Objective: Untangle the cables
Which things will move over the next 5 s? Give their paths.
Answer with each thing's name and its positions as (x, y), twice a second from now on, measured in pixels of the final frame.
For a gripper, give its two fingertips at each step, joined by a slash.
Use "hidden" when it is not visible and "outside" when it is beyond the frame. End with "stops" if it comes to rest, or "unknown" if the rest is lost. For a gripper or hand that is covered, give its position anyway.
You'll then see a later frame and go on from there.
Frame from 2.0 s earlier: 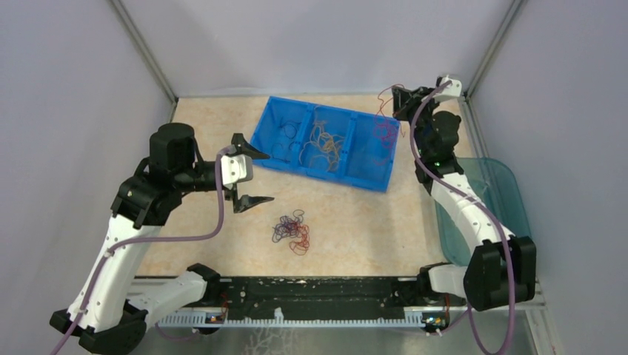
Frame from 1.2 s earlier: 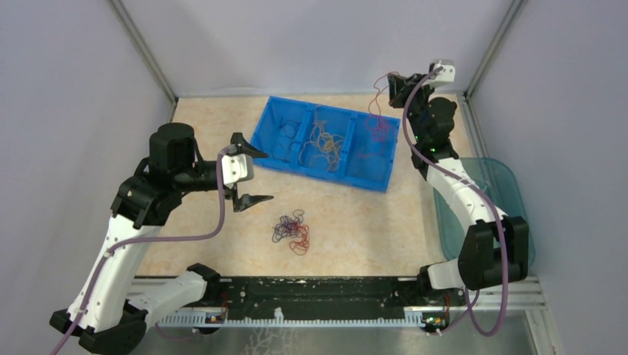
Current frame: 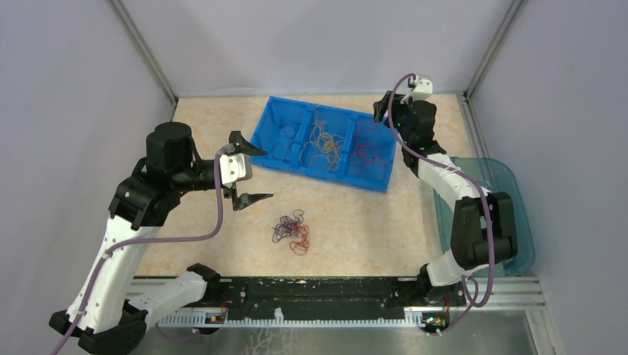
purple cable: (289, 226) (289, 226) (289, 226) (289, 226) (289, 226) (289, 226) (289, 226) (292, 218) (298, 208) (296, 205) (294, 201)
purple cable: (290, 228) (290, 228) (290, 228) (290, 228) (290, 228) (290, 228) (290, 228) (295, 225) (301, 221) (303, 228) (299, 234)
orange cable: (299, 238) (299, 238) (299, 238) (299, 238) (299, 238) (299, 238) (299, 238) (303, 231) (308, 221) (307, 221) (301, 231)
robot's left gripper: (268, 155)/(273, 193) (269, 161)/(275, 197) (269, 198)/(268, 225) (279, 218)/(273, 230) (283, 216)/(278, 223) (284, 212)/(278, 221) (286, 214)/(284, 218) (284, 214)/(284, 214) (288, 184)/(288, 184) (286, 179)/(286, 179) (286, 166)/(286, 166)
robot's right gripper: (375, 103)/(394, 105) (366, 108)/(391, 112) (323, 174)/(338, 168) (331, 165)/(345, 160) (332, 165)/(343, 161) (331, 166)/(342, 162) (332, 166)/(342, 162) (331, 166)/(341, 162) (311, 178)/(322, 163) (282, 195)/(291, 175) (273, 192)/(279, 181)

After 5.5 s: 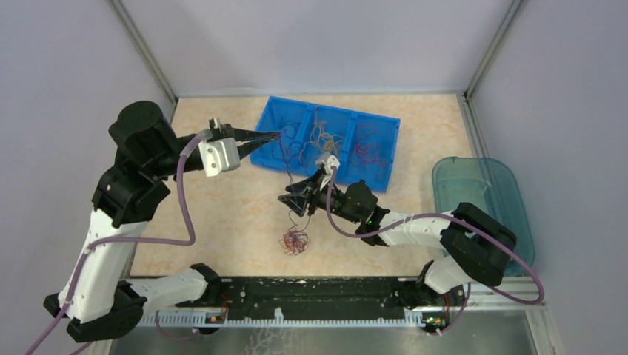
purple cable: (291, 196) (277, 169) (244, 141) (235, 126) (234, 115) (222, 109) (189, 100) (248, 149) (252, 127) (260, 135) (283, 138)
purple cable: (294, 240) (298, 236) (299, 231) (298, 232) (298, 232) (299, 233) (304, 235) stops
orange cable: (294, 242) (295, 239) (296, 234) (296, 231) (296, 230) (297, 231) (303, 233) stops
robot's left gripper: (281, 135)/(281, 135) (260, 94)/(260, 94) (204, 43)/(204, 43) (168, 15)/(168, 15) (189, 13)/(189, 13) outside outside (230, 59)/(230, 59) (235, 71)/(235, 71) (238, 78)/(238, 78) (258, 105)/(259, 106)
robot's right gripper: (278, 196)/(285, 187) (287, 201)/(293, 193) (302, 197)/(309, 192) (305, 194)/(320, 181) (257, 198)/(267, 178) (268, 208)/(277, 198) (284, 216)/(300, 205) (267, 181)/(282, 152) (254, 188)/(264, 160) (248, 172)/(251, 164) (277, 135)/(277, 134)

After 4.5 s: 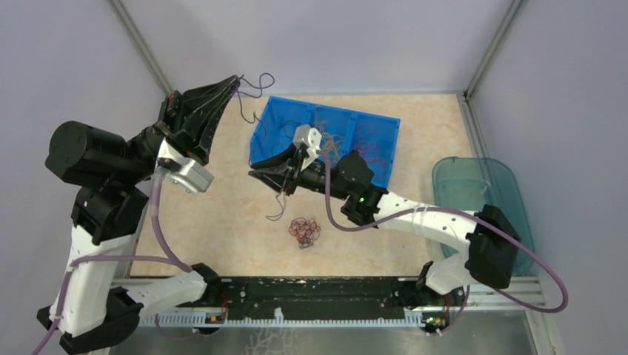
purple cable: (261, 135) (285, 138) (277, 116) (281, 129) (285, 136) stops
robot's left gripper: (239, 79)/(239, 79) (259, 107)/(263, 114) (250, 120)/(270, 152) (241, 129)/(262, 161) (241, 133)/(261, 165) (240, 131)/(261, 163) (246, 134)/(265, 166) (268, 181)/(275, 213) (288, 210)/(291, 233) (292, 215)/(293, 235) (300, 224)/(300, 226)
robot's right gripper: (248, 171)/(250, 166) (280, 131)/(281, 130) (277, 87)/(277, 87) (275, 102)/(276, 102) (284, 102)/(285, 102) (287, 103)/(291, 102) (276, 115)/(297, 105) (311, 176)/(326, 165) (333, 179)/(350, 171) (336, 181)/(351, 175) (338, 181)/(350, 176)

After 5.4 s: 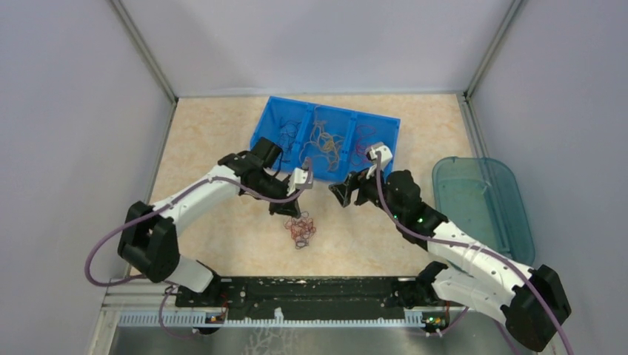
purple cable: (301, 231) (305, 221) (307, 218) (312, 211) (317, 197) (306, 178) (296, 144) (287, 119) (287, 125) (285, 132) (283, 138)
orange cable: (300, 229) (304, 212) (304, 208) (311, 196) (316, 211) (304, 194) (306, 223) stops
robot's left gripper: (300, 217)/(300, 217) (303, 206)/(303, 206) (307, 198)/(307, 198) (310, 191)/(310, 191) (309, 167)/(309, 167) (304, 137)/(304, 137) (286, 106)/(286, 106) (283, 79)/(283, 79) (271, 91)/(271, 91) (273, 103)/(273, 103) (269, 102)/(285, 123)
robot's right gripper: (330, 185)/(348, 176) (310, 206)/(321, 186) (296, 199)/(304, 183) (298, 184)/(308, 174) (302, 189)/(311, 180) (306, 199)/(314, 192) (306, 207)/(313, 200) (318, 201)/(329, 192) (325, 197)/(339, 190) (327, 193)/(342, 186) (313, 200)/(328, 190)

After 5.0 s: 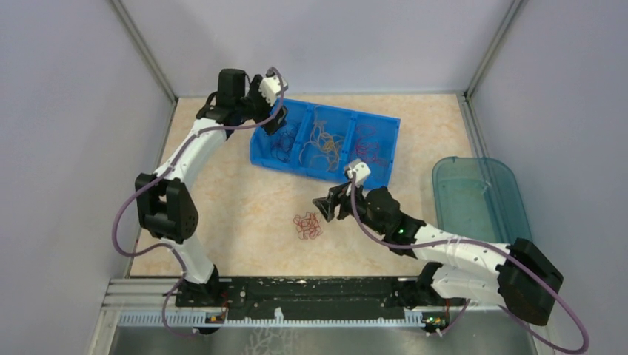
robot's left gripper: (269, 102)/(285, 122) (266, 139)/(276, 168) (265, 154)/(272, 185) (266, 156)/(272, 187) (269, 159)/(273, 191) (291, 195)/(288, 224) (283, 198)/(282, 226) (279, 200)/(278, 228) stops
robot's right gripper: (314, 199)/(329, 189) (312, 210)/(322, 205) (313, 210)/(320, 208) (318, 211)/(321, 211) (311, 203)/(311, 203) (291, 195)/(292, 195) (298, 202)/(304, 197) (298, 204)/(303, 196) (300, 212)/(303, 206) (298, 206)/(302, 197) (302, 216)/(304, 211)

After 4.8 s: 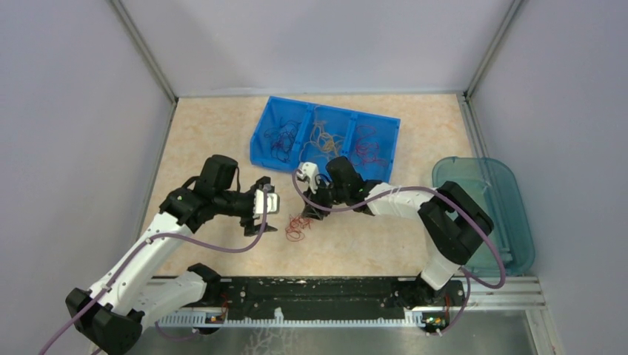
orange cable: (297, 227) (292, 221) (287, 224) (283, 239) (279, 241) (275, 239) (269, 230) (268, 217) (273, 207) (278, 198) (283, 190)
robot's left gripper: (279, 200)/(277, 229) (279, 200)/(277, 229) (281, 191)/(280, 216) (281, 211)/(277, 233) (281, 211)/(279, 225) (281, 214)/(280, 224) (281, 213)/(281, 213) (277, 200)/(277, 200) (280, 191)/(280, 191) (283, 186)/(283, 186) (285, 180)/(285, 180)
robot's right gripper: (302, 215)/(305, 207) (298, 207)/(298, 206) (293, 215)/(293, 214) (287, 225)/(287, 225) (281, 226)/(281, 225) (278, 225)/(278, 224) (273, 218)/(273, 218) (284, 215)/(286, 200) (280, 196)/(286, 174) (268, 191)/(273, 177) (268, 178)/(279, 167)

